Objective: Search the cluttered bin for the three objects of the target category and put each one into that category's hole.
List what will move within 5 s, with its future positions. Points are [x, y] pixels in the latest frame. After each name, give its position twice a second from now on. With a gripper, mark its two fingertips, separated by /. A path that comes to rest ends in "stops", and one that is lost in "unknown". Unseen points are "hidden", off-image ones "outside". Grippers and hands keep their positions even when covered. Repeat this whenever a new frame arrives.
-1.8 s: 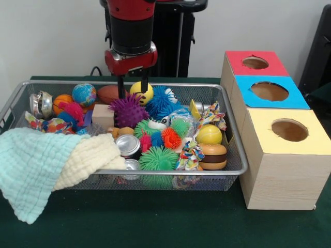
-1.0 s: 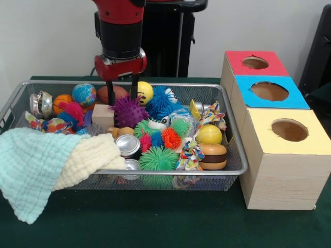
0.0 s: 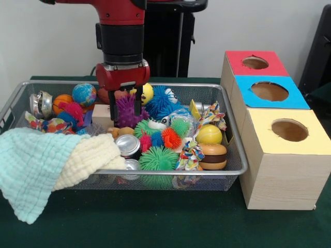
gripper: [134, 117]/[118, 120] [137, 119]/[121, 123] [139, 120]/[124, 125] [138, 119]/[123, 124] [136, 118]/[121, 123] [133, 119]/[118, 123] [127, 121]/[112, 125] [119, 126]/[103, 129] [117, 130]/[101, 133] [116, 129]/[100, 132] [122, 120]/[105, 122]

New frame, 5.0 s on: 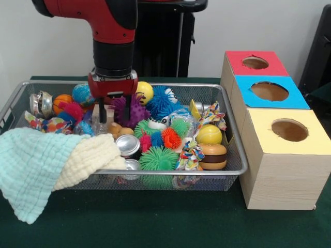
tan plush animal toy: [120, 132] [120, 132] [120, 132] [119, 133] [119, 134] [117, 136] [114, 136] [112, 136] [110, 136] [108, 129] [122, 103]
gripper: [121, 121]/[104, 123] [128, 115]/[111, 117] [126, 121]/[109, 123] [131, 123]/[114, 124] [135, 127]/[119, 130] [134, 135]/[119, 137] [129, 135]/[115, 138] [122, 138]/[113, 139] [114, 139]/[114, 139] [109, 127]/[109, 127] [121, 98]/[121, 98]

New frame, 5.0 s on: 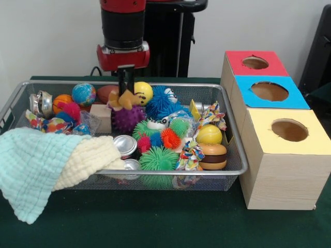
tan plush animal toy: [124, 100] [158, 94] [193, 81] [221, 74] [231, 70] [231, 69] [233, 64] [241, 54] [246, 49] [246, 49] [250, 48]
gripper: [122, 97]/[122, 97] [159, 89]/[159, 89] [194, 77]/[194, 77] [219, 69]/[219, 69] [232, 66]/[232, 66] [233, 65]/[233, 65] [235, 62]/[235, 62] [245, 48]/[245, 48] [247, 43]/[247, 43] [246, 45]/[246, 45] [251, 43]/[251, 43]

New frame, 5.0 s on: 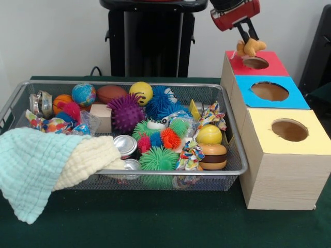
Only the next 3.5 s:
tan plush animal toy: [250, 48] [258, 47] [260, 49] [261, 50] hidden hidden hidden hidden
gripper: [251, 43]/[251, 43] [258, 42]/[258, 42] [261, 44]/[261, 44] [261, 45]/[261, 45] [269, 40]/[253, 49] [269, 40]/[253, 48] [254, 47]/[238, 53] [239, 54]/[224, 57]

